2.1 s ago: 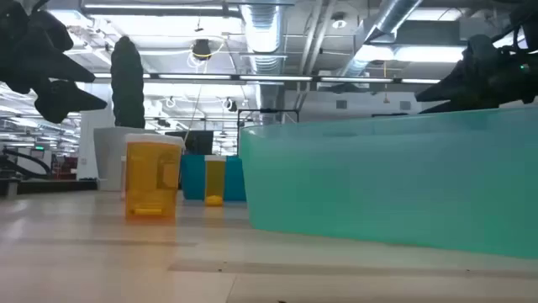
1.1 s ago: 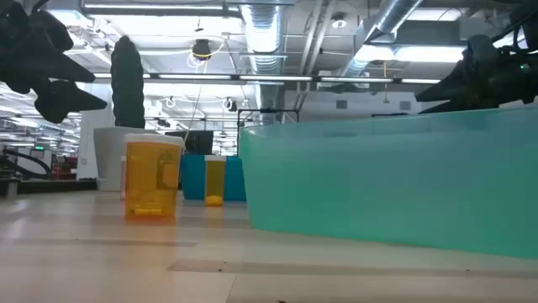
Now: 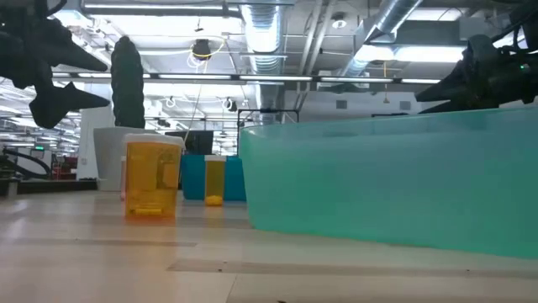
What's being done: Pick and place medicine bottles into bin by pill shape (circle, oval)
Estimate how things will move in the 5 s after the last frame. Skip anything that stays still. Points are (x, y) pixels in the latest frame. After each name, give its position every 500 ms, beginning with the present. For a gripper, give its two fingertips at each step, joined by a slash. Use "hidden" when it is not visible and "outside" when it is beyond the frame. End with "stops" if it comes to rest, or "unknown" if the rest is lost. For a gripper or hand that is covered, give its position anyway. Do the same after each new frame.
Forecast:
robot's left gripper: (109, 104)/(107, 72) (114, 99)/(116, 68) (114, 98)/(118, 63) outside outside outside (20, 53)/outside (9, 118)/outside outside outside outside
robot's right gripper: (416, 101)/(419, 117) (416, 101)/(419, 117) (414, 94)/(417, 113) (413, 86)/(416, 109) (429, 12)/(420, 40) outside/(411, 23) outside/(381, 29) (374, 8)/(373, 40) stops

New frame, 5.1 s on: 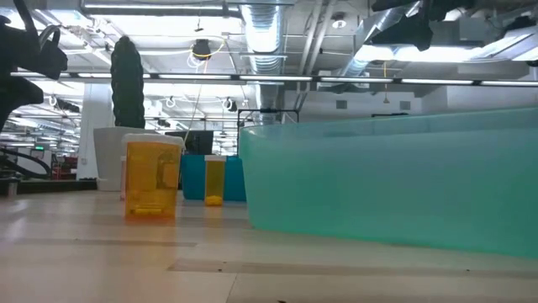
amber pill bottle: hidden (13, 130) (120, 83) (222, 96) hidden hidden hidden hidden hidden hidden hidden
robot's left gripper: outside outside (143, 62)/(148, 45) (230, 83)/(237, 79) (241, 157)/(245, 158) (245, 160)/(248, 164) (243, 162)/(244, 166) (248, 154)/(250, 158) (247, 78)/(248, 69) outside (164, 46)/(151, 25)

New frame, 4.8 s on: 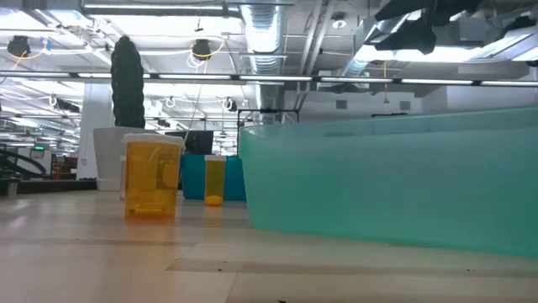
amber pill bottle: (152, 177) (152, 177) (152, 177) (152, 177) (152, 177) (155, 175) (159, 167) (195, 114) hidden hidden hidden
robot's left gripper: (175, 0)/outside (175, 103)/(156, 82) (183, 103)/(145, 64) (186, 127)/(141, 94) (185, 158)/(140, 148) (170, 173)/(131, 167) (169, 170)/(143, 165) (200, 122)/(184, 114) (262, 69)/(261, 65) (281, 114)/(283, 115) (284, 162)/(286, 166)
robot's right gripper: (377, 19)/(377, 48) (377, 19)/(378, 49) (378, 20)/(378, 50) (379, 22)/(379, 51) (380, 25)/(381, 54) (381, 27)/(382, 56) (381, 27)/(382, 56) (381, 27)/(382, 56) (382, 28)/(382, 56) (382, 31)/(383, 58) (380, 35)/(383, 61)

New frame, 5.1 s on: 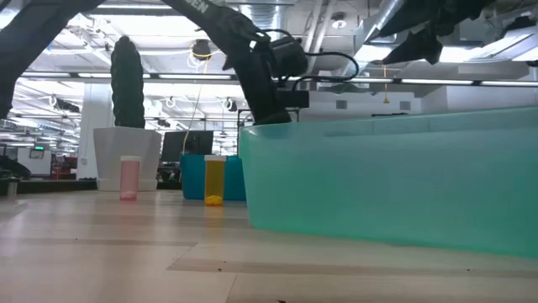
robot's left gripper: (286, 162)/(288, 166) (284, 170)/(285, 174) (284, 170)/(285, 174) (286, 169)/(288, 174) (285, 136)/(285, 138) (215, 44)/(209, 20) outside outside outside outside outside

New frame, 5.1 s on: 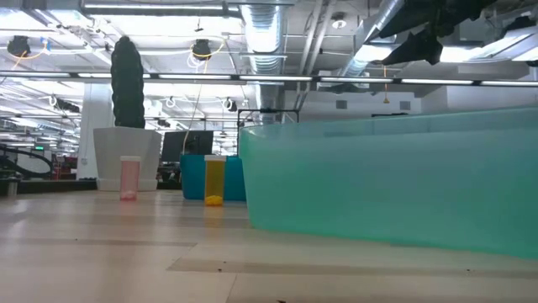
robot's left gripper: outside outside outside outside (123, 68)/(130, 45) (237, 92)/(246, 83) (272, 150)/(279, 149) (274, 167)/(280, 168) (273, 171)/(278, 171) (277, 165)/(285, 164) (255, 115)/(257, 100)

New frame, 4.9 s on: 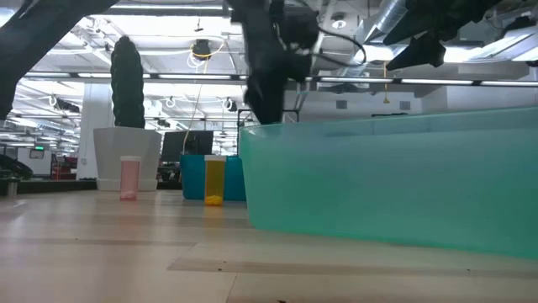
amber pill bottle: hidden hidden hidden hidden hidden hidden hidden hidden (177, 70) (226, 118) (230, 163)
robot's left gripper: (269, 132)/(276, 124) (192, 20)/outside outside (18, 57)/outside outside outside outside (43, 110)/outside (192, 65)/(193, 53) (225, 119)/(230, 117) (232, 168)/(236, 171)

